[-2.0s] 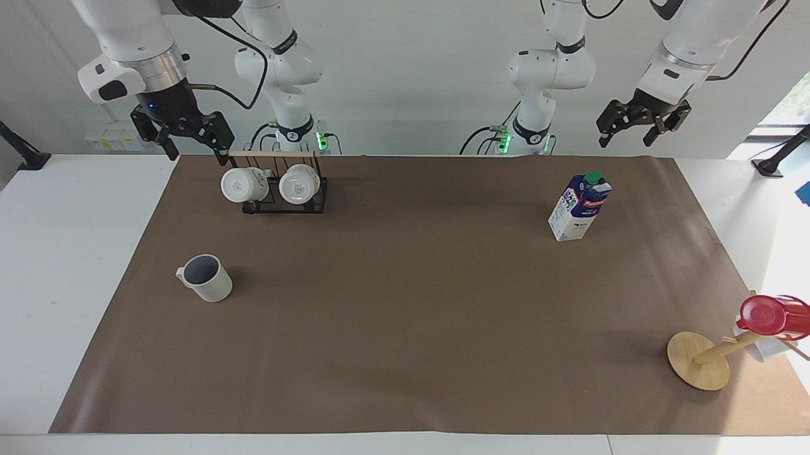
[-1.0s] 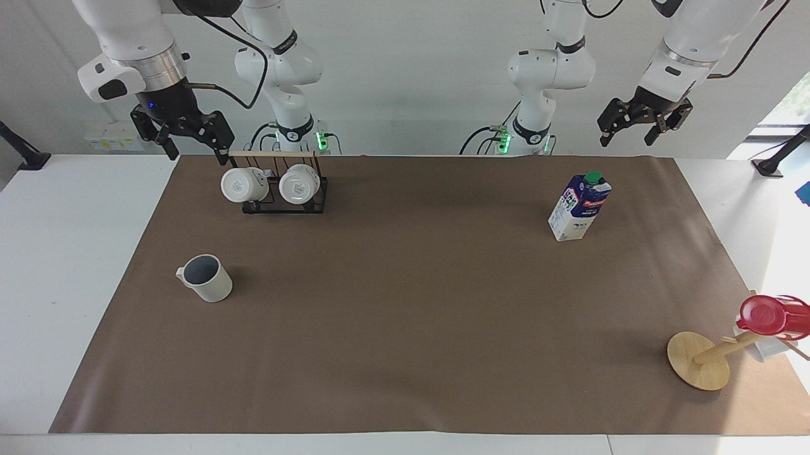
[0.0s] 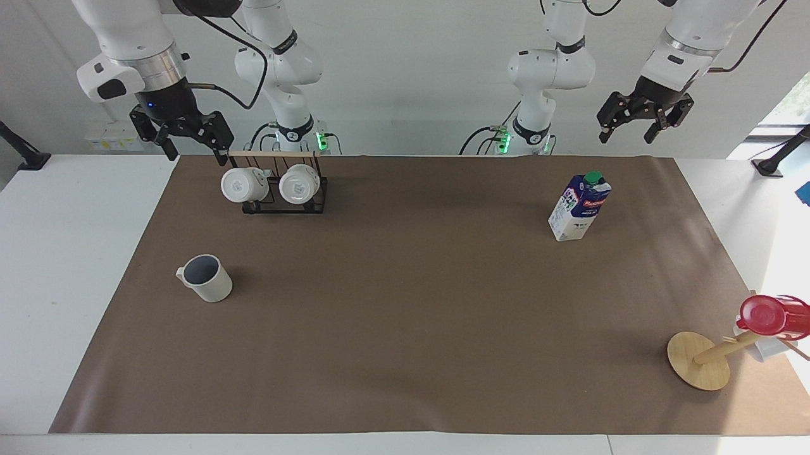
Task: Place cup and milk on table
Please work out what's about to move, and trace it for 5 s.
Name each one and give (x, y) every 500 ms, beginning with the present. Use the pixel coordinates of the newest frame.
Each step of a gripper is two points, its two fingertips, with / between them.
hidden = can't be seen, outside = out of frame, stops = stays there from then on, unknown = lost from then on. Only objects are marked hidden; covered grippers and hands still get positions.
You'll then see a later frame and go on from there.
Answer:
robot's left gripper: (605, 140)/(647, 140) (607, 140)/(648, 140) (608, 140)/(649, 140) (606, 140)/(648, 140) (604, 140)/(646, 140) (595, 157)/(635, 160) (585, 157)/(623, 160) (583, 171)/(619, 173) (577, 181)/(612, 183) (570, 188)/(604, 190) (576, 191)/(596, 192)
robot's right gripper: (175, 157)/(222, 163) (171, 162)/(219, 167) (170, 172)/(217, 177) (167, 201)/(213, 207) (169, 227)/(213, 231) (182, 244)/(223, 249) (191, 259)/(229, 263) (196, 265)/(233, 268) (198, 275)/(233, 278) (214, 279)/(227, 280) (217, 279)/(219, 279)

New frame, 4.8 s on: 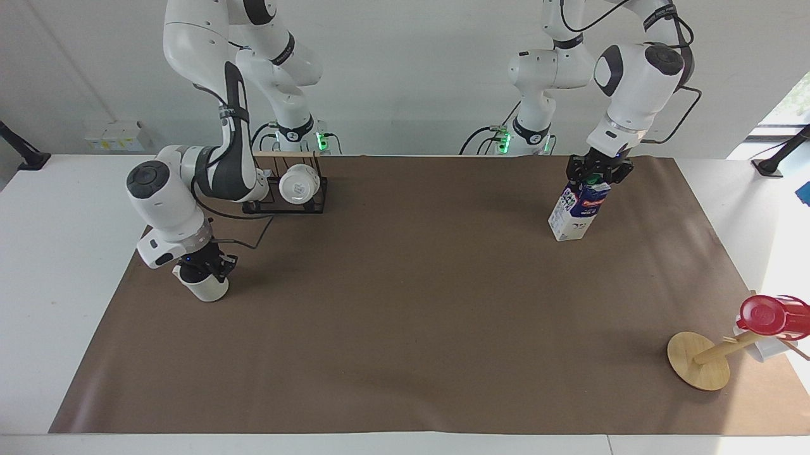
white mug with dark interior: (204, 278) (197, 273) (227, 268) (260, 262) (337, 243) (386, 221) (406, 218) (414, 229) (421, 234) stops
blue and white milk carton: (578, 209) (582, 205) (582, 200) (581, 196) (580, 196) (572, 195) (560, 195) (556, 195) (547, 195) (537, 194) (520, 196)
robot's left gripper: (573, 190)/(599, 192) (582, 188)/(600, 189) (594, 180)/(613, 180) (580, 178)/(600, 178) (581, 178)/(600, 178) (571, 176)/(591, 176) (557, 175)/(577, 175) (556, 176)/(575, 176) (544, 176)/(563, 176) (538, 175)/(557, 175) (514, 173)/(533, 172)
robot's right gripper: (219, 280)/(221, 280) (213, 273)/(215, 273) (223, 266)/(224, 266) (279, 261)/(280, 260) (356, 239)/(358, 239) (403, 218)/(404, 218) (419, 215)/(420, 215) (430, 229)/(432, 229) (436, 233)/(438, 232) (425, 232)/(453, 229) (397, 217)/(436, 218)

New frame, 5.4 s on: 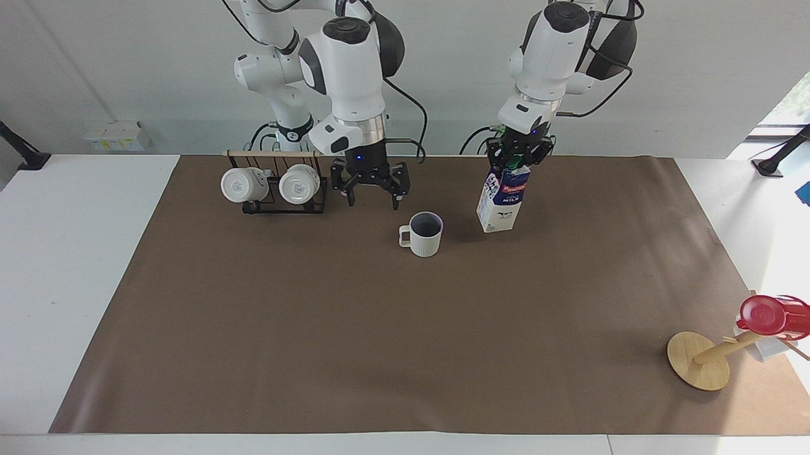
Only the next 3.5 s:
blue and white milk carton: (502, 197) (476, 210) (472, 216) stops
robot's left gripper: (498, 177)/(517, 176) (471, 191)/(489, 190) (467, 198)/(485, 198) (466, 201)/(486, 200) (460, 196)/(494, 194) (494, 175)/(533, 173) (579, 159)/(622, 160) (615, 151)/(658, 153)
robot's right gripper: (352, 204)/(393, 208) (271, 188)/(314, 193) (235, 164)/(280, 169) (220, 159)/(265, 165) (209, 161)/(254, 166) stops

